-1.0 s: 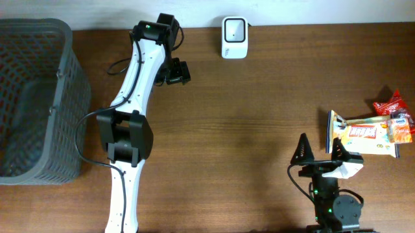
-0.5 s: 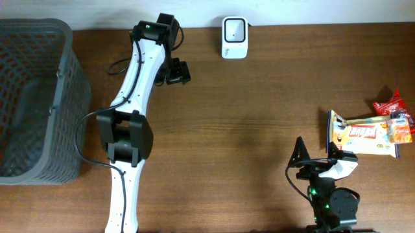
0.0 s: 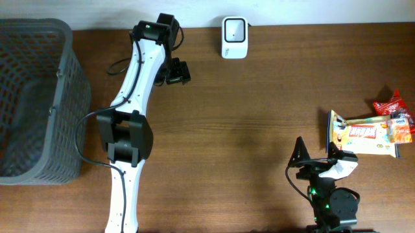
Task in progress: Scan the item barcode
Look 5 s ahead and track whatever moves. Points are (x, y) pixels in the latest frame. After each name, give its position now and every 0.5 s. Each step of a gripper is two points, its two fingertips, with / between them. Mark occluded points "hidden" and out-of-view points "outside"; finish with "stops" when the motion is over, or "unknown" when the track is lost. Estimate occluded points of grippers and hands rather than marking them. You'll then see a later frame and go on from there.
robot's left gripper: (154, 90)/(182, 83) (153, 91)/(182, 84) (172, 48)/(203, 52) (130, 103)/(164, 115) (109, 134)/(146, 142) (105, 142)/(142, 145) (101, 147)/(137, 147) (98, 149)/(134, 146) stops

